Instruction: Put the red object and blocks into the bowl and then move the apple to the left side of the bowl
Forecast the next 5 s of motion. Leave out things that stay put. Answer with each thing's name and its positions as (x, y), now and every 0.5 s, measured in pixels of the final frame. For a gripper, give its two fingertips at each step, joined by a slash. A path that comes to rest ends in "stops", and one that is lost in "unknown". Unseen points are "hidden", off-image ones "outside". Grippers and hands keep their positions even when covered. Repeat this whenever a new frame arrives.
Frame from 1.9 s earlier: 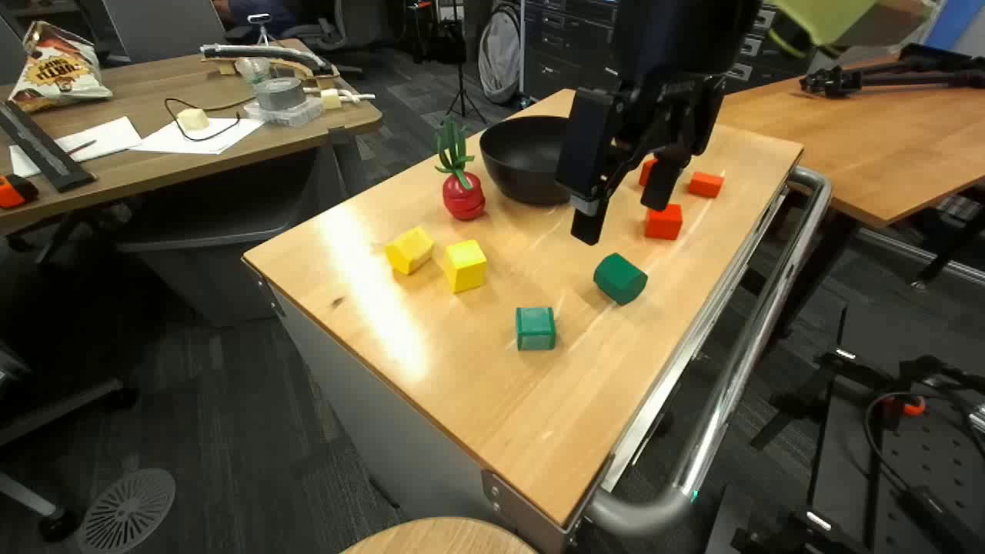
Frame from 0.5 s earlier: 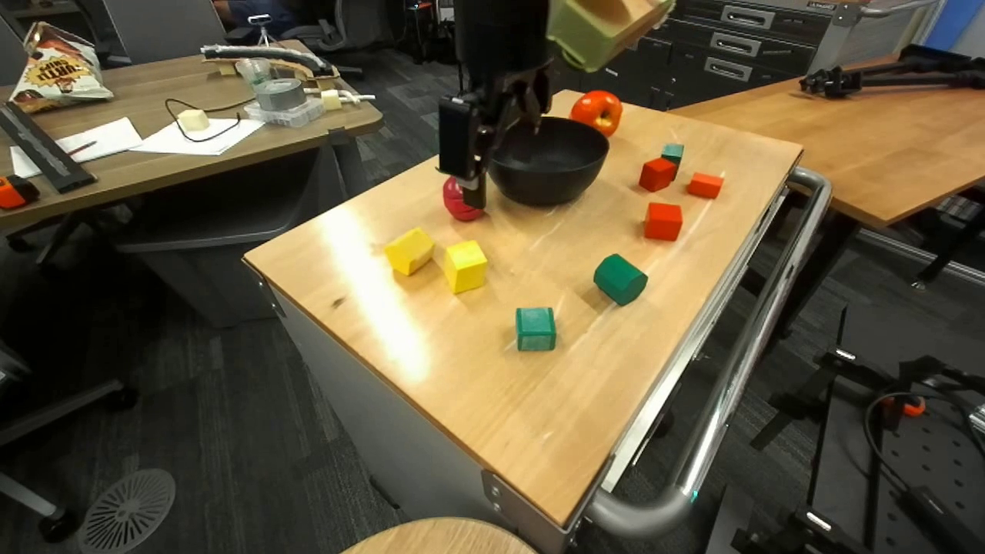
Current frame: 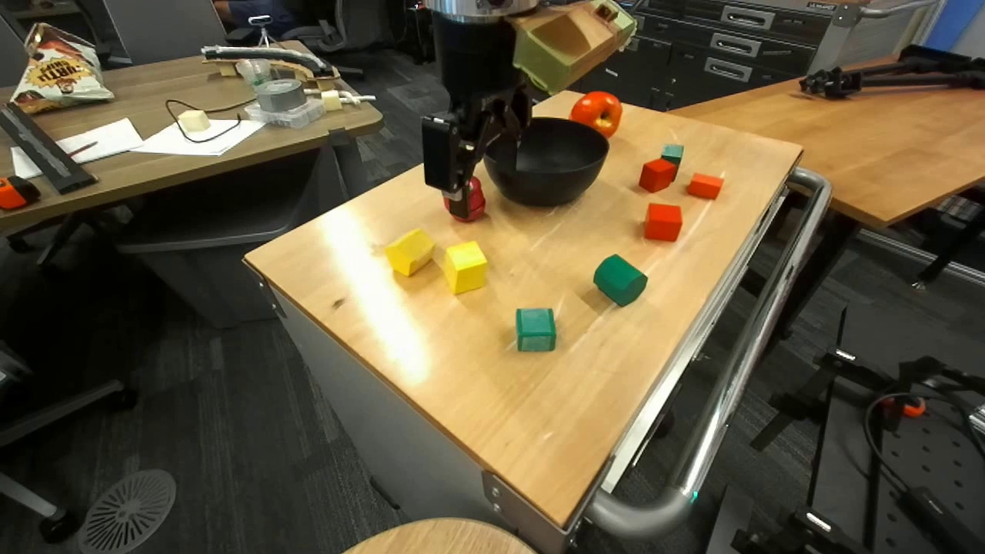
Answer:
red toy radish with green leaves: (460, 180) (460, 180) (457, 181) (456, 182) (456, 179) (484, 94) (545, 45) (560, 132) (560, 149) stops
gripper: (503, 173)/(462, 214) (472, 162)/(431, 206) (458, 149)/(425, 203) (452, 154)/(433, 195) (446, 166)/(442, 172) (472, 75)/(468, 79) (547, 19)/(542, 22) (563, 116)/(559, 118) (558, 110)/(522, 126) (482, 120)/(413, 143) (481, 174)/(421, 206)

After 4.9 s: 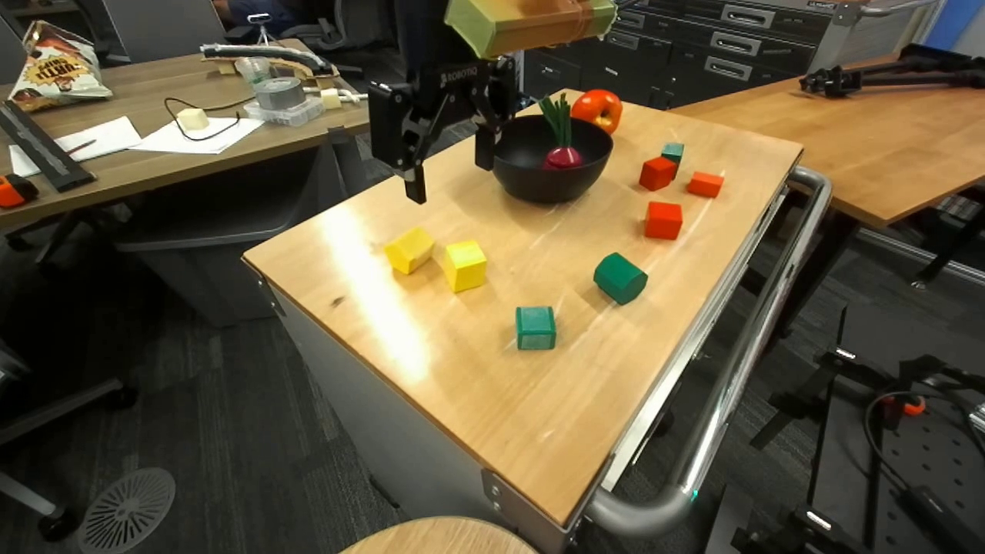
yellow pentagonal block: (409, 251) (409, 251) (409, 251) (409, 251) (409, 251) (409, 236) (434, 148) (499, 74) (538, 116) (534, 141) (531, 155)
gripper: (481, 170)/(420, 202) (470, 172)/(433, 205) (464, 170)/(429, 203) (440, 176)/(393, 209) (433, 219)/(386, 259) (422, 246)/(398, 269) (434, 143)/(412, 161) (527, 50)/(504, 65) (547, 129)/(525, 143) (535, 130)/(491, 153) (480, 150)/(412, 166)

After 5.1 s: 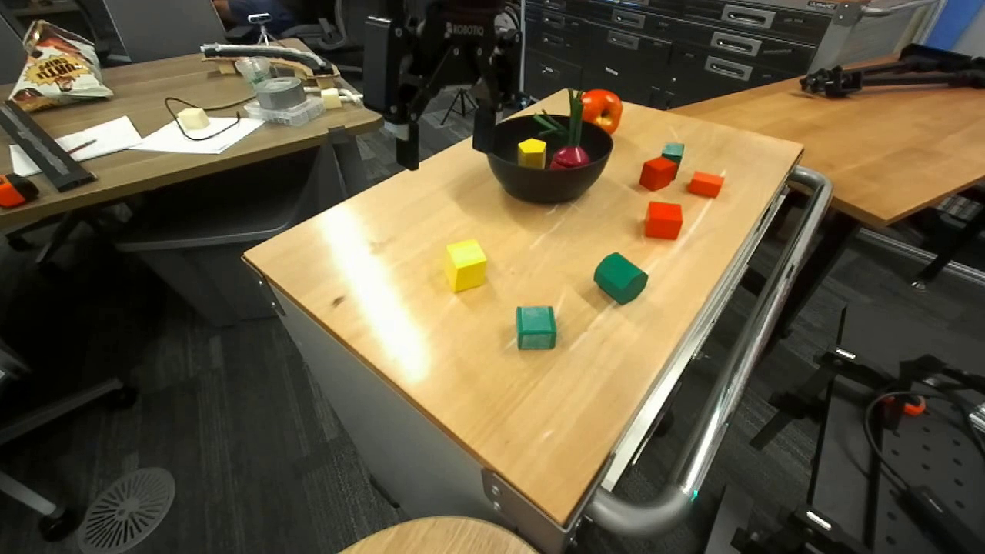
yellow cube block: (465, 266) (465, 266) (465, 266) (466, 265) (475, 245) (513, 122) (532, 118) (534, 174) stops
gripper: (480, 154)/(413, 170) (494, 186)/(433, 215) (504, 228)/(439, 260) (500, 253)/(451, 277) (492, 257)/(464, 270) (533, 90)/(507, 103) (538, 125)/(514, 137) (537, 138)/(492, 160) (503, 133)/(447, 162) (509, 162)/(460, 195) (535, 197)/(520, 246)

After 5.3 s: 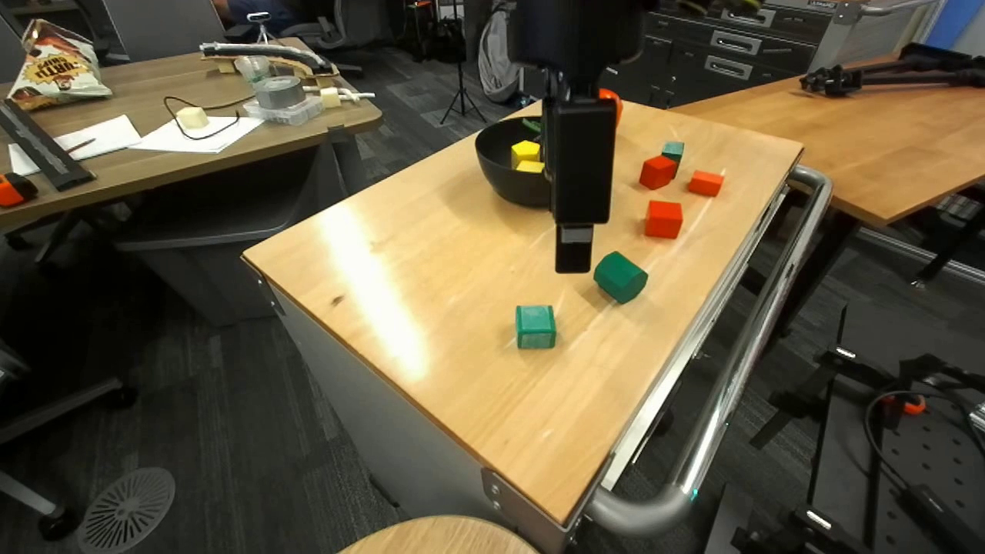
teal block: (536, 328) (536, 328) (536, 328) (534, 318) (516, 256) (524, 127) (529, 123) (527, 151) (525, 155) stops
gripper: (561, 215)/(573, 271) (560, 232)/(573, 293) (560, 275)/(571, 338) (540, 302)/(544, 346) (523, 279)/(523, 303) (533, 99)/(524, 115) (540, 124)/(529, 139) (530, 142)/(505, 165) (600, 80)/(569, 110) (683, 98)/(661, 129) (730, 111)/(689, 159)

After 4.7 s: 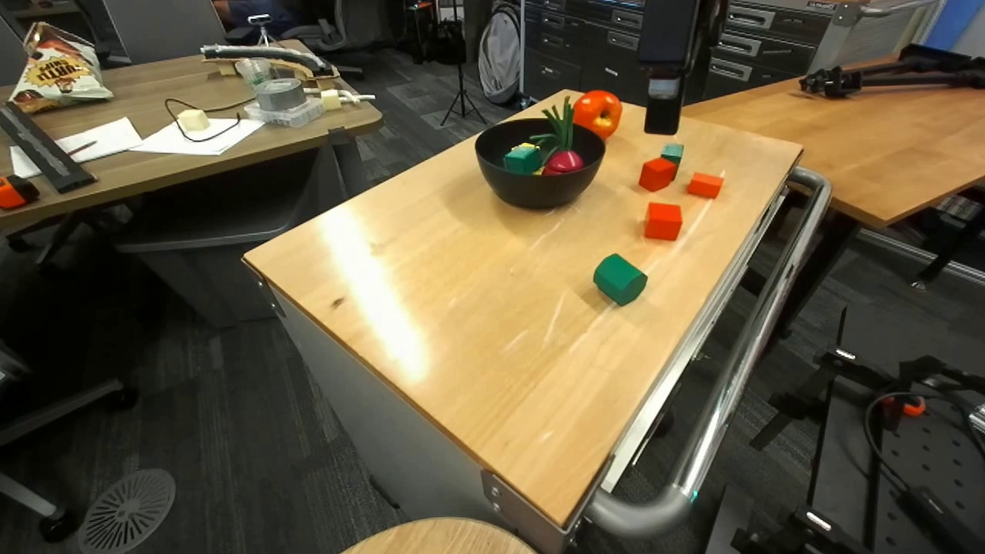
dark green cylindrical block: (620, 279) (620, 279) (620, 279) (620, 279) (620, 279) (619, 277) (611, 271) (594, 180) (575, 84) (567, 126) (559, 167)
gripper: (689, 101)/(663, 134) (787, 147)/(732, 204) (779, 183)/(719, 239) (707, 199)/(641, 238) (696, 204)/(630, 241) (678, 262)/(618, 301) (642, 285)/(614, 303) (611, 213)/(582, 225) (604, 65)/(574, 74) (578, 136)/(551, 149) (618, 77)/(558, 101)

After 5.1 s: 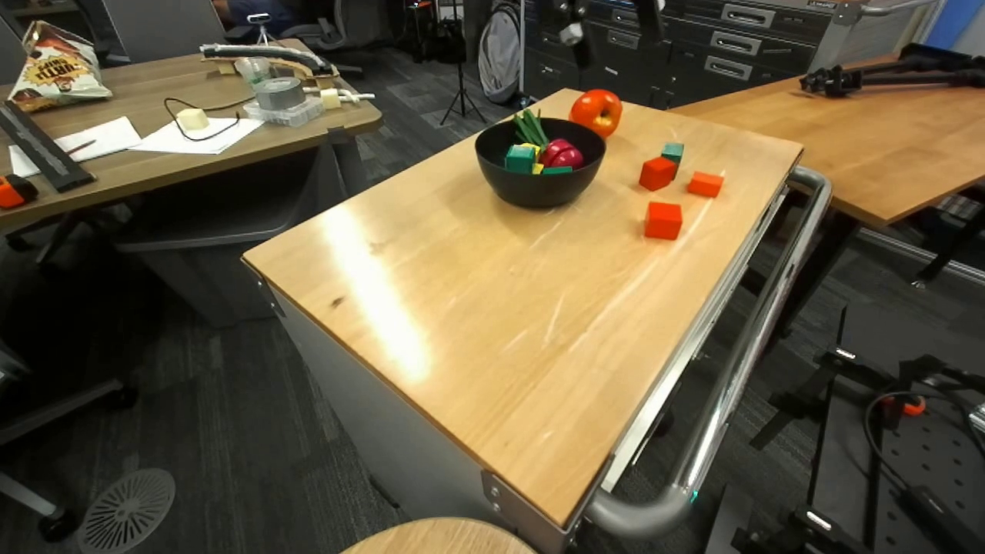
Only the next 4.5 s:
gripper: (653, 49)/(593, 73) (706, 21)/(676, 39) (690, 32)/(657, 53) (710, 43)/(681, 65) (728, 78)/(715, 107) (712, 106)/(693, 139) (697, 160)/(677, 197) (679, 172)/(669, 209) (693, 212)/(672, 249) (683, 210)/(656, 245)

